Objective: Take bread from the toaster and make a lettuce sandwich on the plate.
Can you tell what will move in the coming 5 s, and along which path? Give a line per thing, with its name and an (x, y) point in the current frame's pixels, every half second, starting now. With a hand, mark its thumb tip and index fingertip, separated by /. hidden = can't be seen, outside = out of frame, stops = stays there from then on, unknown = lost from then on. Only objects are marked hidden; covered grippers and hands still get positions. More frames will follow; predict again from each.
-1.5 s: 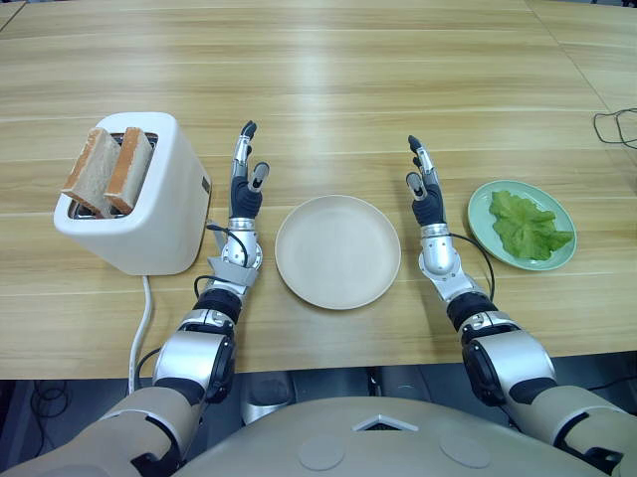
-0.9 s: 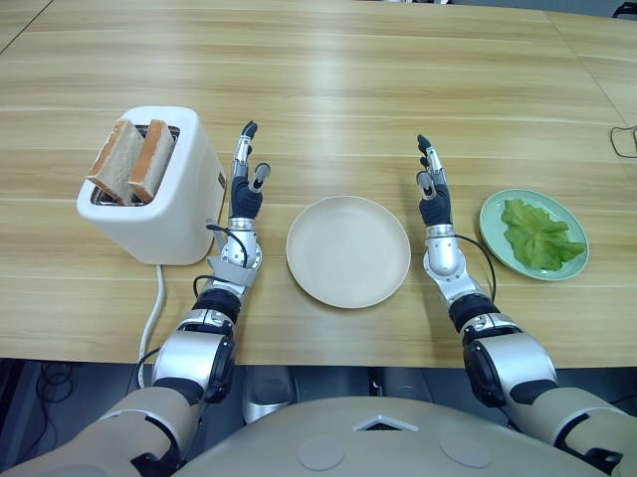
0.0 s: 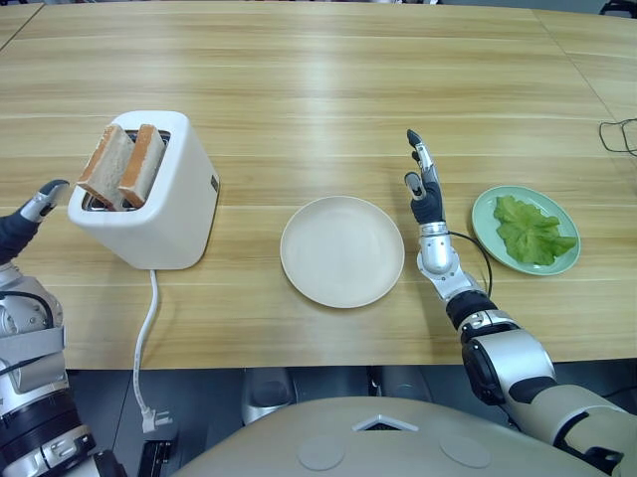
white bread slice: (108, 170) (100, 166) (93, 163) (86, 159) (164, 130) (343, 210) (334, 253) (338, 257) stops
white bread slice: (142, 169) (137, 171) (132, 174) stops
green lettuce leaf: (532, 232) (531, 231) (530, 231) (529, 231) (532, 232) (536, 233) (532, 230) (534, 230) (531, 221) (487, 172) (402, 204)
left robot hand: (65, 184)/(0, 159) (69, 175)/(18, 155) (73, 167)/(35, 151) (77, 158)/(53, 147) (144, 128)/(130, 116) (327, 195)/(320, 178) (325, 234)/(321, 214) (319, 242)/(320, 204) (300, 220)/(296, 170) (272, 209)/(264, 147) (217, 202)/(157, 111)
right robot hand: (410, 177)/(414, 154) (410, 177)/(416, 153) (409, 176)/(417, 152) (409, 176)/(419, 151) (448, 170)/(463, 142) (520, 174)/(549, 137) (549, 202)/(597, 164) (514, 232)/(550, 209) (534, 227)/(545, 213) (497, 187)/(506, 167) (414, 212)/(417, 195)

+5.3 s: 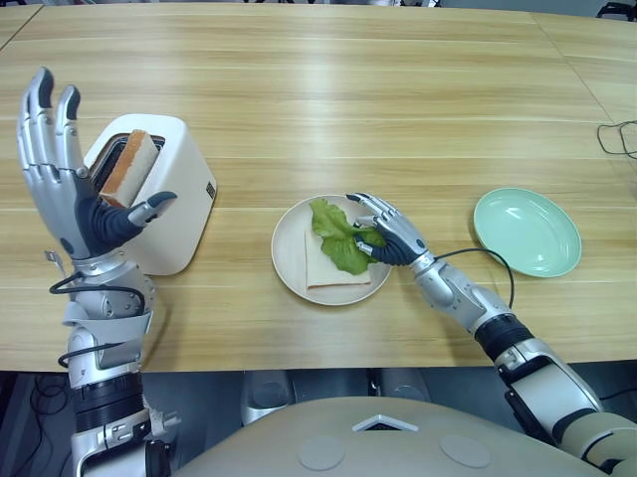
white bread slice: (130, 174) (126, 173) (122, 172) (122, 169) (160, 133) (225, 122) (278, 184) (330, 245) (333, 255) stops
green lettuce leaf: (343, 236) (342, 243) (341, 249) (341, 253) (343, 253) (344, 252) (343, 252) (342, 251) (338, 251) stops
beige round plate: (333, 250) (332, 250) (331, 250) (331, 250) (332, 250) (333, 251) (333, 252) (333, 252) (328, 255) (322, 257) (323, 257)
left robot hand: (175, 196)/(74, 87) (152, 192)/(80, 120) (128, 188)/(86, 153) (116, 181)/(91, 167) (142, 144)/(114, 127) (199, 130)/(170, 109) (257, 178)/(239, 161) (315, 226)/(308, 212) (308, 215)/(298, 172) (290, 195)/(275, 119) (283, 245)/(277, 208)
right robot hand: (356, 236)/(354, 223) (361, 246)/(358, 213) (366, 255)/(361, 203) (373, 252)/(372, 186) (382, 241)/(390, 169) (380, 257)/(387, 183) (365, 298)/(357, 222) (350, 339)/(327, 261) (345, 340)/(320, 268) (342, 334)/(315, 271) (373, 287)/(355, 243)

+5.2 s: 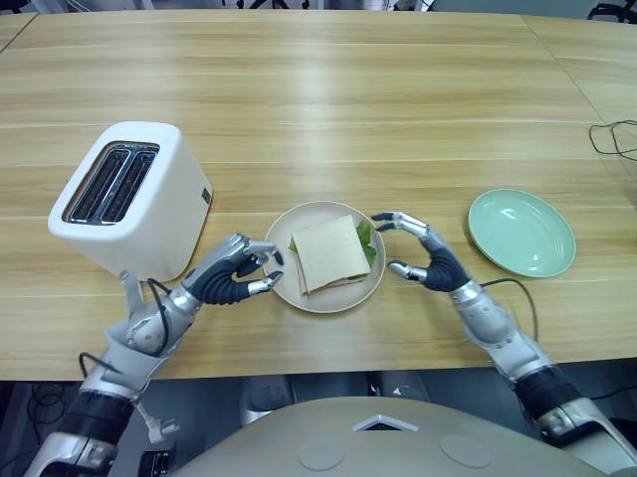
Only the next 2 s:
white bread slice: (327, 262) (324, 262) (332, 231) (335, 191) (338, 182)
white bread slice: (330, 253) (327, 253) (333, 226) (335, 186) (339, 177)
green lettuce leaf: (334, 248) (331, 248) (341, 225) (345, 189) (348, 181)
beige round plate: (324, 256) (320, 256) (330, 225) (335, 186) (338, 177)
left robot hand: (282, 273)/(282, 261) (300, 363)/(304, 356) (313, 288)/(315, 282) (322, 242)/(323, 231) (348, 245)/(350, 219)
right robot hand: (389, 264)/(376, 229) (384, 346)/(378, 342) (353, 288)/(350, 281) (339, 241)/(338, 233) (336, 240)/(341, 229)

